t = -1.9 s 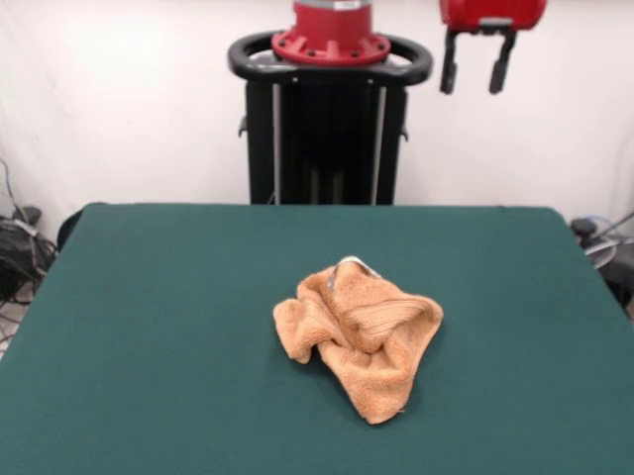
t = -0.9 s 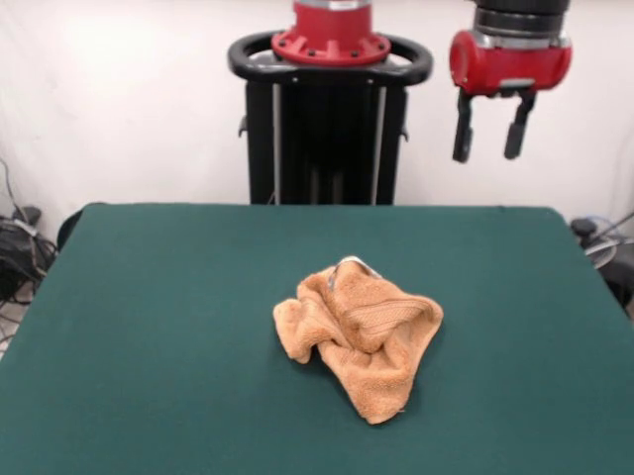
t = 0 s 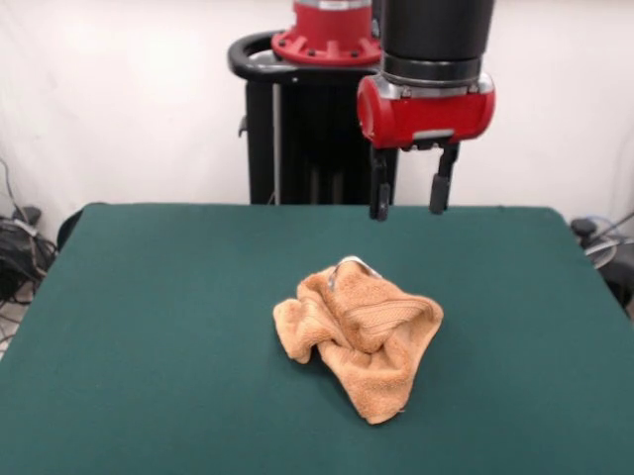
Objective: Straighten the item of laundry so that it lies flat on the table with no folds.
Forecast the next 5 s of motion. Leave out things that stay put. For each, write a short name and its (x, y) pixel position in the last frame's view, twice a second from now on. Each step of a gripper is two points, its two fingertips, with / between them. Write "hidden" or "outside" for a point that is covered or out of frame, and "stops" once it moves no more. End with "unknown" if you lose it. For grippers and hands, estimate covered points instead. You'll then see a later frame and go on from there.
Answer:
gripper: (436, 207)/(396, 213) (454, 203)/(415, 210) (475, 198)/(438, 207) (452, 210)/(418, 222) (412, 233)/(377, 246) (409, 218)/(373, 229) (408, 229)/(373, 241) (392, 282)/(362, 295) (388, 322)/(363, 336) (387, 322)/(363, 336) (378, 330)/(353, 344)

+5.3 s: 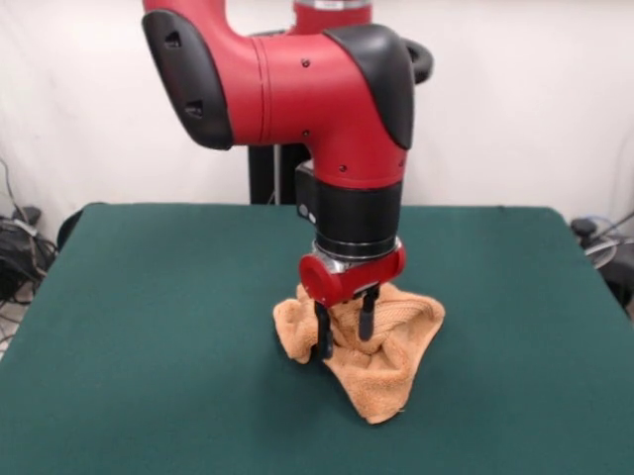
orange towel: (362, 332) (362, 332) (362, 332) (366, 330) (368, 329) (374, 328) (381, 328) stops
gripper: (367, 336)/(342, 350) (367, 340)/(340, 355) (367, 351)/(338, 367) (374, 344)/(346, 360) (377, 344)/(349, 360) (394, 347)/(367, 364) (406, 352)/(379, 370) (400, 358)/(385, 368) (399, 365)/(399, 365) stops

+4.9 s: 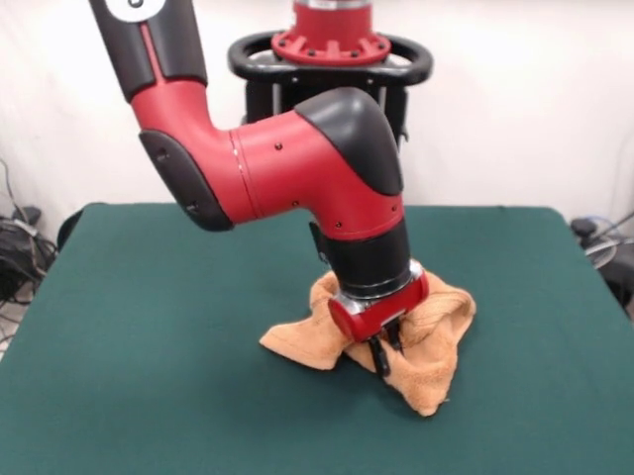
orange towel: (383, 332) (379, 325) (368, 324) (363, 326) (371, 348) (375, 357) (351, 353) (326, 347) (301, 344) (266, 345) (237, 339)
gripper: (401, 364)/(401, 364) (383, 356)/(383, 356) (356, 326)/(356, 326) (361, 294)/(361, 294) (355, 281)/(355, 281) (337, 275)/(337, 275) (313, 259)/(313, 259) (296, 252)/(296, 252) (275, 248)/(275, 248) (242, 245)/(242, 245) (213, 239)/(213, 239)

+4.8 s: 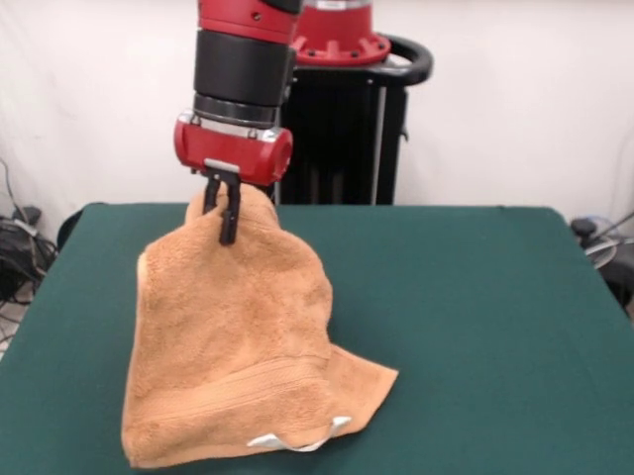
orange towel: (245, 338) (220, 339) (225, 338) (247, 330) (284, 323) (328, 305) (356, 275) (351, 260) (357, 260) (363, 277) (373, 300)
gripper: (230, 241)/(230, 241) (201, 239)/(201, 239) (207, 242)/(207, 242) (238, 247)/(238, 247) (290, 252)/(290, 252) (365, 243)/(365, 243) (392, 194)/(392, 194) (377, 167)/(377, 167) (384, 160)/(384, 160) (409, 174)/(409, 174) (426, 193)/(426, 193)

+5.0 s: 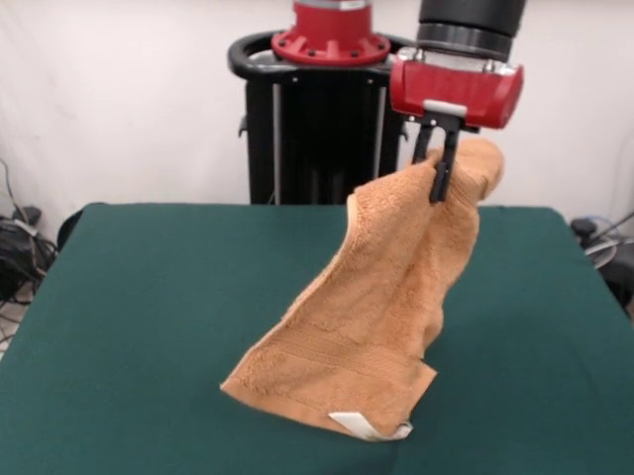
orange towel: (373, 300) (391, 307) (412, 312) (463, 323) (502, 316) (522, 322) (538, 328) (431, 331) (365, 337) (323, 334) (267, 325)
gripper: (429, 197)/(429, 197) (443, 209)/(443, 209) (466, 213)/(466, 213) (527, 201)/(527, 201) (559, 193)/(559, 193) (580, 194)/(580, 194) (585, 207)/(585, 207) (479, 220)/(479, 220) (394, 227)/(394, 227) (360, 228)/(360, 228) (302, 212)/(302, 212)

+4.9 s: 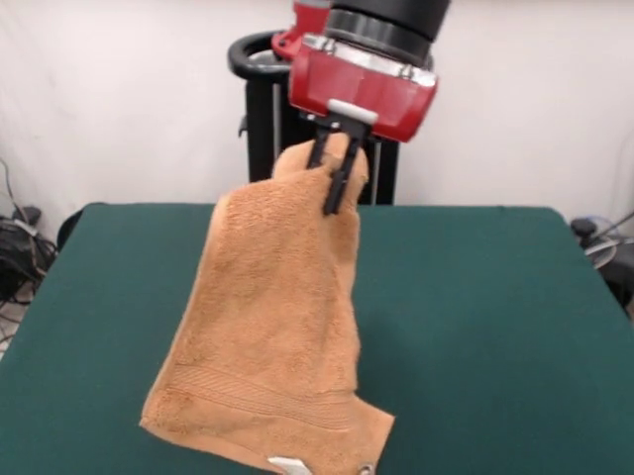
orange towel: (271, 323) (250, 334) (259, 335) (265, 329) (277, 310) (307, 288) (365, 290) (435, 316) (497, 338) (524, 350) (519, 357)
gripper: (318, 209)/(318, 209) (250, 238)/(250, 238) (265, 236)/(265, 236) (270, 230)/(270, 230) (284, 205)/(284, 205) (337, 176)/(337, 176) (410, 176)/(410, 176) (480, 190)/(480, 190) (557, 222)/(557, 222) (570, 239)/(570, 239) (554, 261)/(554, 261)

